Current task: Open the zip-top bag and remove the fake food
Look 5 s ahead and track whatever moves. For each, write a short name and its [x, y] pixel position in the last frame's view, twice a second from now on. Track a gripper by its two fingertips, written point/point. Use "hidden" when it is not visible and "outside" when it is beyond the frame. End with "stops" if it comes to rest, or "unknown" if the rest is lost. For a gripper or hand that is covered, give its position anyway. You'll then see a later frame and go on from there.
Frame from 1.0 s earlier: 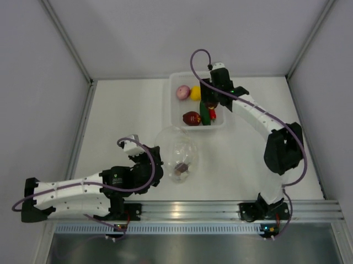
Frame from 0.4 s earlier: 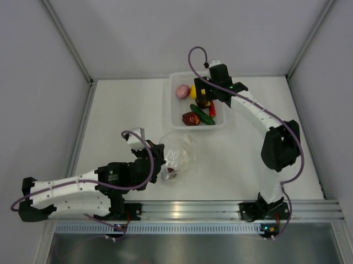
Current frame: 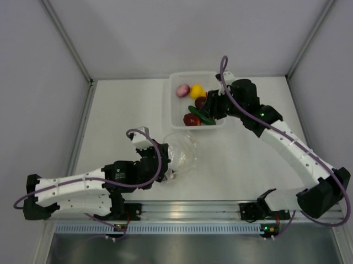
clear zip-top bag: [179, 156] [183, 157] [185, 157] [184, 158] [181, 162] [184, 164] [190, 165] [191, 168] [191, 173] [191, 175] [191, 177]
small brownish-purple fake fruit: [169, 174] hidden hidden hidden hidden hidden [192, 177] [192, 178] [189, 183] [188, 186] hidden
robot's left gripper: [166, 144]/[166, 144] [175, 141]/[175, 141] [180, 142]/[180, 142] [174, 147]/[174, 147] [170, 147]/[170, 147] [167, 145]/[167, 145] [177, 144]/[177, 144] [175, 149]/[175, 149] [174, 151]/[174, 151] stops
robot's right gripper: [199, 111]/[206, 109] [188, 143]/[190, 142] [183, 145]/[184, 145] [178, 148]/[179, 148] [169, 160]/[170, 160] [193, 159]/[193, 159] [204, 158]/[205, 158] [188, 171]/[196, 169] [181, 182]/[193, 177] [184, 187]/[195, 183] [181, 173]/[192, 168]

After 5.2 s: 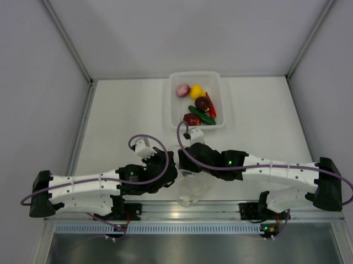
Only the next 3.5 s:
clear zip-top bag: [192, 178] [186, 171] [171, 155] [146, 139] [127, 139] [117, 136] [127, 133] [134, 132]
robot's left gripper: [171, 152]/[171, 152] [169, 151]/[169, 151] [157, 140]/[157, 140] [132, 124]/[132, 124] [114, 121]/[114, 121] [100, 113]/[100, 113] [112, 110]/[129, 102] [98, 109]/[118, 98]
robot's right gripper: [180, 166]/[191, 161] [180, 157]/[192, 151] [198, 108]/[211, 106] [192, 99]/[203, 98] [184, 99]/[202, 96] [219, 110]/[238, 110] [248, 132]/[269, 132] [256, 128]/[280, 130]

